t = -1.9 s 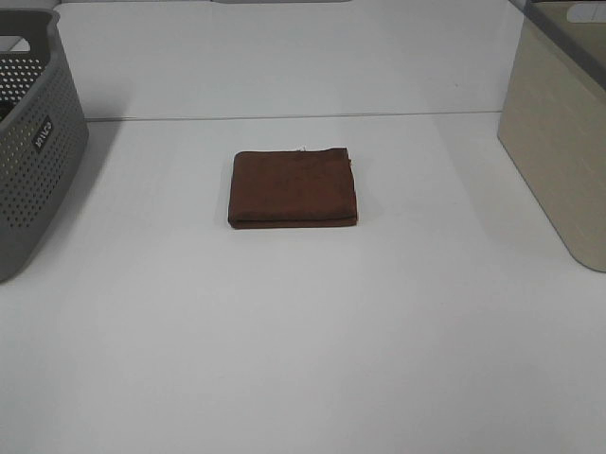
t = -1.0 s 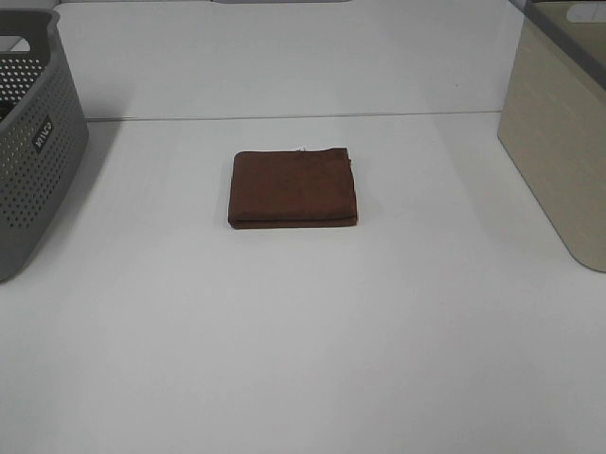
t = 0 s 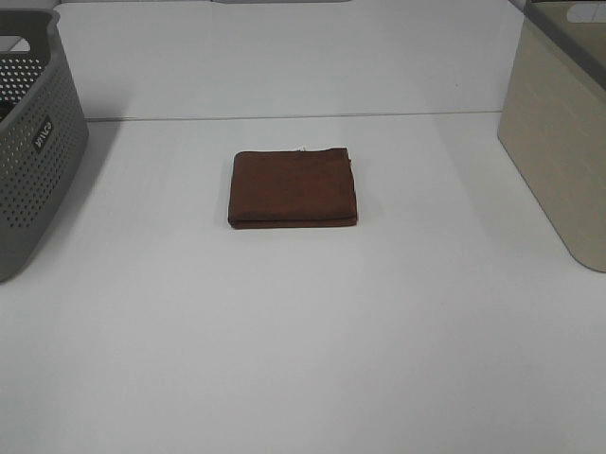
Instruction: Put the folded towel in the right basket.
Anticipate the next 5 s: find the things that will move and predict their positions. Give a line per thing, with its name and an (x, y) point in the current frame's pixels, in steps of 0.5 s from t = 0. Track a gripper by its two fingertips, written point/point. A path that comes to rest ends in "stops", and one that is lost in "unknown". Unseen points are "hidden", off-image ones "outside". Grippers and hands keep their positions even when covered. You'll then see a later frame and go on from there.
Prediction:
black robot gripper: outside outside outside outside outside outside outside (426, 45)/(478, 55) (350, 126)/(396, 146) (335, 162)/(377, 178) (327, 173)/(356, 182)

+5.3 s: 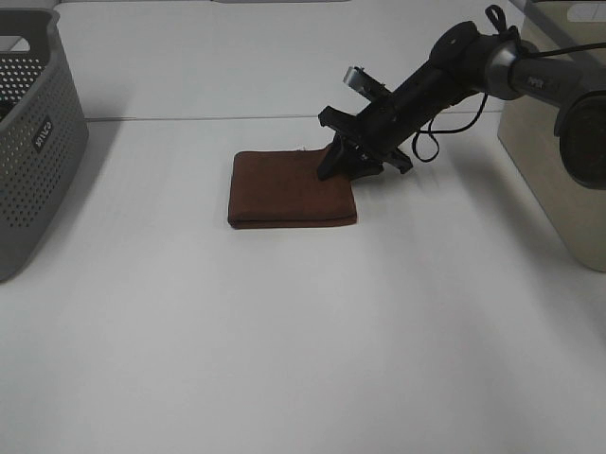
folded brown towel: (293, 187) (305, 161) (389, 46) (437, 8) hidden hidden hidden hidden hidden hidden hidden
black robot gripper: (321, 178)/(339, 180) (326, 137)/(337, 134) (343, 46)/(351, 43) outside outside outside outside outside outside outside outside

